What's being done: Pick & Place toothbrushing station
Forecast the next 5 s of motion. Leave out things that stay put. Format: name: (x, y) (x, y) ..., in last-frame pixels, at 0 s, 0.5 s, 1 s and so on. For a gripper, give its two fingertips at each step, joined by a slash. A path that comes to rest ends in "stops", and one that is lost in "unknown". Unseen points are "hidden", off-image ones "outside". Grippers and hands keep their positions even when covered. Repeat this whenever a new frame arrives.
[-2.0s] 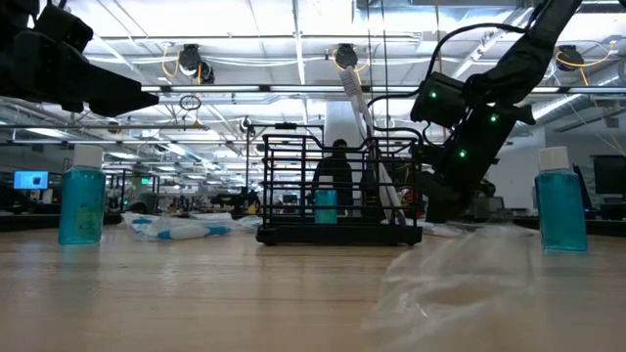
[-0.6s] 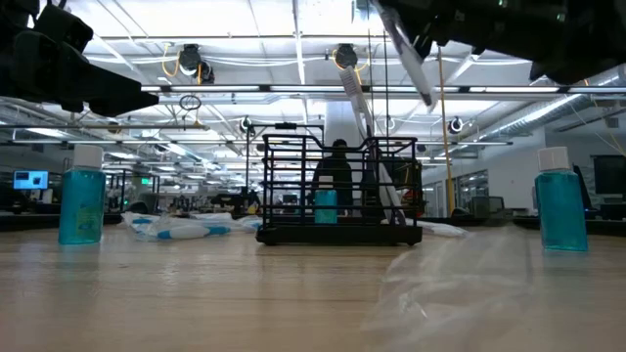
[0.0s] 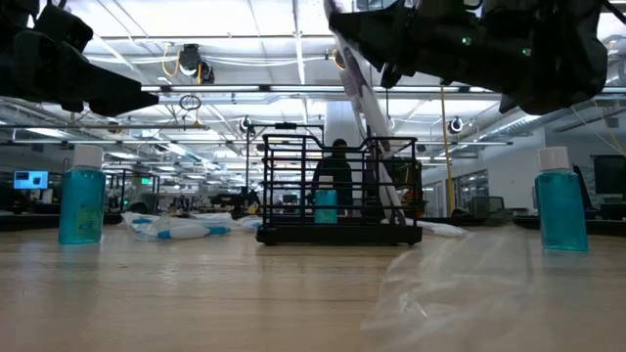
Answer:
plastic-wrapped purple toothbrush: (360, 73) (360, 96) (359, 106) (350, 105) (350, 105) (350, 105) (350, 105) (348, 105) (344, 92) (355, 78) (376, 82)
right gripper: (331, 23)/(330, 18) (325, 49)/(324, 43) (323, 74)/(323, 67) (323, 66)/(324, 55) (329, 35)/(332, 18) (316, 62)/(318, 43) (313, 84)/(313, 67) (305, 81)/(303, 71) (298, 65)/(295, 59) (318, 43)/(315, 36) (346, 40)/(344, 32)

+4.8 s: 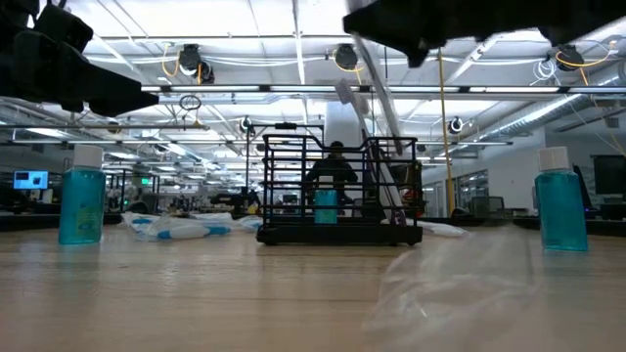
plastic-wrapped purple toothbrush: (375, 71) (377, 98) (379, 124) (379, 134) stops
plastic-wrapped purple toothbrush: (429, 227) (429, 227) (429, 227) (429, 227) (429, 227) (429, 227) (429, 227) (436, 226) (444, 194) (425, 86) (378, 61)
right gripper: (345, 28)/(343, 21) (347, 56)/(346, 49) (349, 85)/(348, 78) (358, 93)/(350, 78) (371, 79)/(362, 59) (395, 153)/(404, 146) (400, 211)/(421, 212) (404, 220)/(414, 221) (405, 186)/(412, 187) (383, 55)/(384, 49) (344, 19)/(343, 11)

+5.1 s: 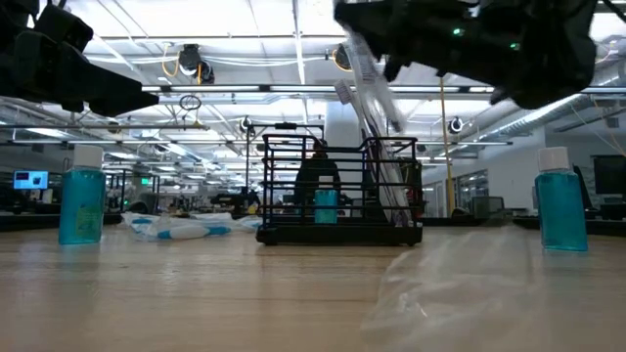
plastic-wrapped purple toothbrush: (368, 61) (361, 98) (357, 109) (356, 110) (354, 111) (351, 112) (351, 112) (349, 113) (345, 114) (359, 86) (370, 84)
right gripper: (335, 18)/(335, 10) (317, 52)/(316, 46) (311, 66)/(310, 60) (311, 72)/(309, 62) (323, 79)/(320, 64) (326, 72)/(324, 55) (311, 82)/(306, 63) (294, 93)/(295, 80) (289, 78)/(286, 70) (296, 27)/(293, 20) (328, 16)/(327, 9)

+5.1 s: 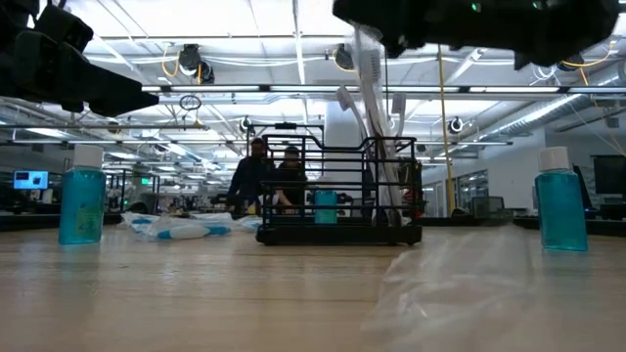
plastic-wrapped purple toothbrush: (373, 83) (383, 103) (383, 119) (379, 133) stops
right gripper: (335, 14)/(334, 7) (356, 45)/(355, 38) (351, 58)/(350, 51) (343, 80)/(343, 73) (343, 72)/(345, 55) (374, 22)/(376, 3) (440, 10)/(460, 0) (462, 46)/(482, 29) (481, 56)/(501, 39) (488, 65)/(509, 48) (494, 48)/(520, 28)

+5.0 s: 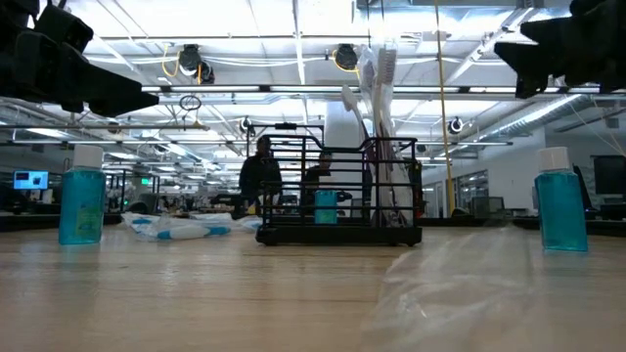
right gripper: (494, 48)/(520, 28) (500, 17)/(558, 8) (499, 19)/(550, 0) (548, 145)/(577, 159) (602, 215)/(624, 227) (581, 217)/(614, 237) (564, 194)/(592, 217) (542, 148)/(574, 176) (527, 134)/(561, 155) (521, 133)/(557, 160) (530, 156)/(558, 160)

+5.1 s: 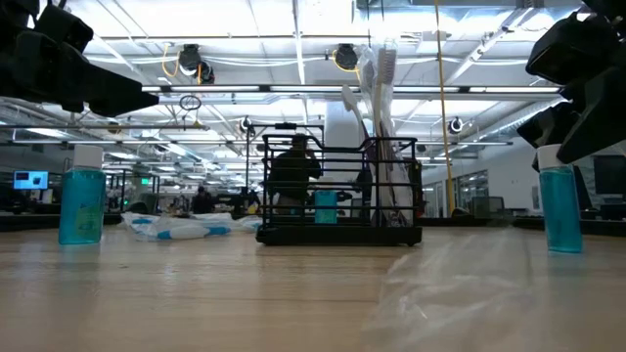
blue mouthwash bottle: (560, 200) (562, 200) (466, 3) hidden hidden (317, 5) (315, 22) (314, 39) (314, 44) (314, 43) (308, 22)
left gripper: (159, 100)/(142, 85) (159, 100)/(142, 85) (159, 100)/(142, 85) (159, 100)/(142, 85) (159, 93)/(142, 74) (170, 65)/(155, 30) (221, 68)/(214, 40) (272, 71)/(274, 50) (302, 78)/(311, 64) (323, 78)/(335, 67) (328, 43)/(335, 26)
right gripper: (534, 164)/(559, 159) (533, 164)/(555, 158) (481, 0)/(491, 0) outside outside (337, 2)/(337, 1) (335, 13)/(333, 5) (332, 23)/(328, 9) (333, 27)/(328, 11) (335, 29)/(332, 12) (340, 26)/(346, 6)

